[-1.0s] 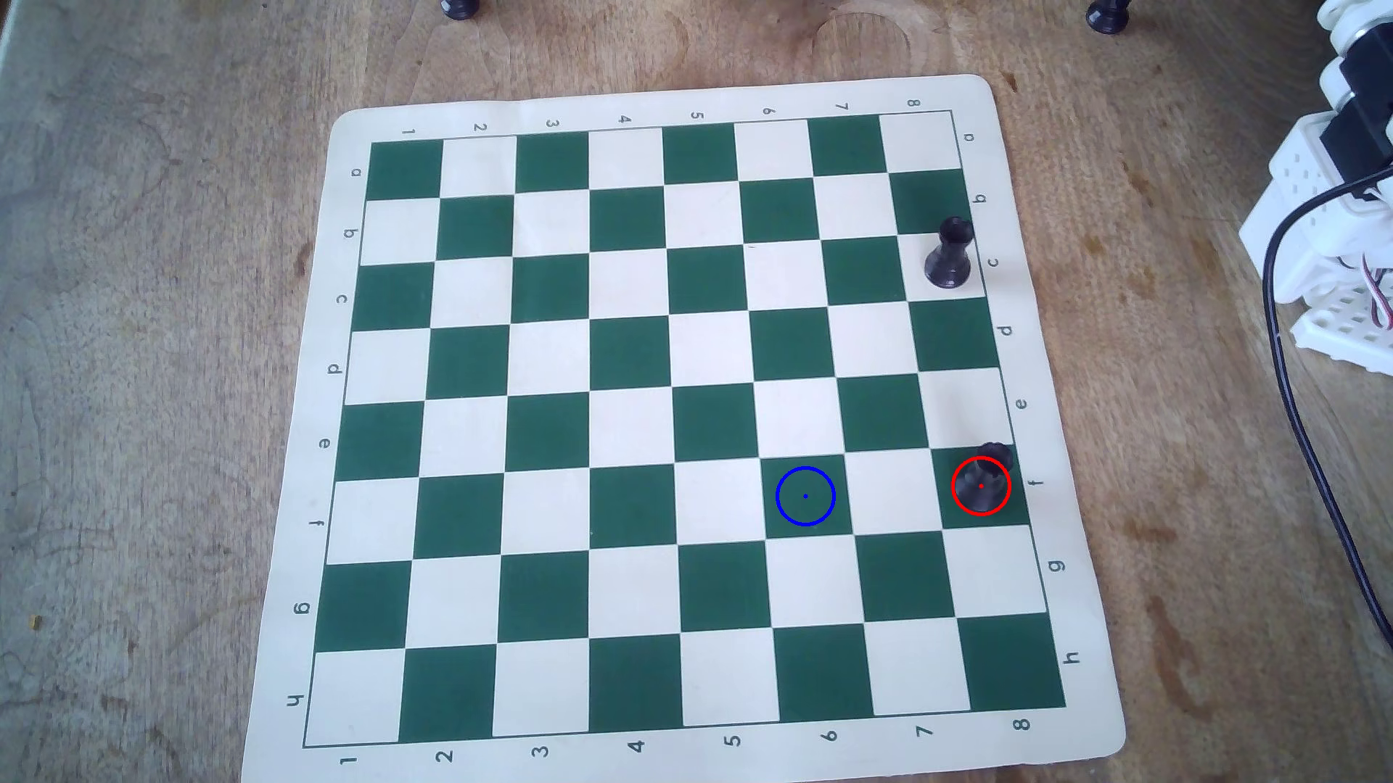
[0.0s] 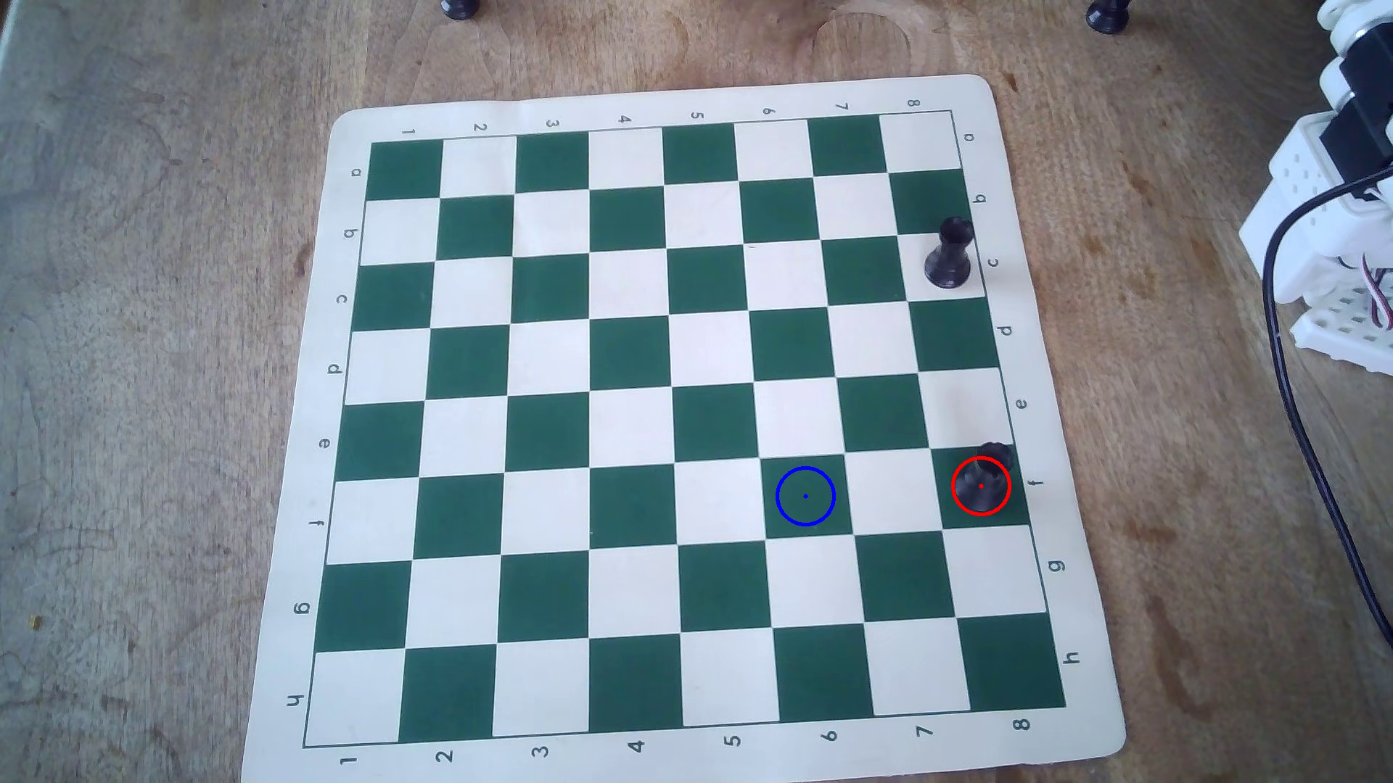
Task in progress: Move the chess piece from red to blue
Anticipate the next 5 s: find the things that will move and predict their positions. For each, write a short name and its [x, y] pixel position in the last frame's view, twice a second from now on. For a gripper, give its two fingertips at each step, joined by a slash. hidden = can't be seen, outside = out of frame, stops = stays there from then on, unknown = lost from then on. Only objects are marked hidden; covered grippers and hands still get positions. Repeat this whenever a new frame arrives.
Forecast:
gripper: outside outside outside outside/[1028, 40] [1135, 171]/[1200, 272] [1124, 294]/[1182, 376] [1050, 377]/[1100, 454] [1029, 390]/[1082, 474] [977, 450]/[1022, 533] [963, 459]/[995, 520] [964, 458]/[983, 495]

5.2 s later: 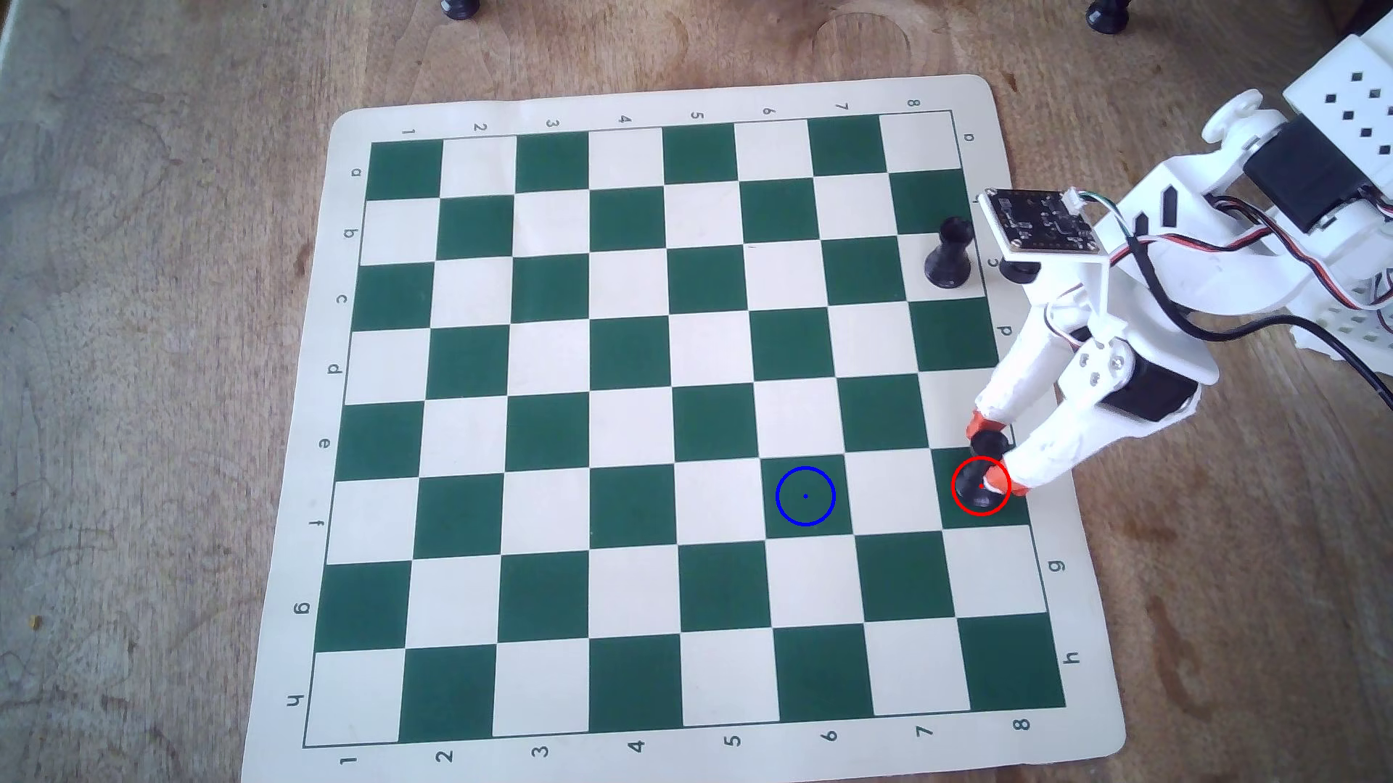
black chess pawn: [982, 472] [990, 448] [923, 426] [838, 507] [821, 497] [803, 487] stops
gripper: [965, 457]/[977, 482] [976, 444]/[983, 458] [914, 414]/[921, 429] [823, 500]/[829, 516] [797, 476]/[801, 491] [778, 468]/[788, 512] [813, 442]/[834, 514] [950, 179]/[950, 180] outside outside outside

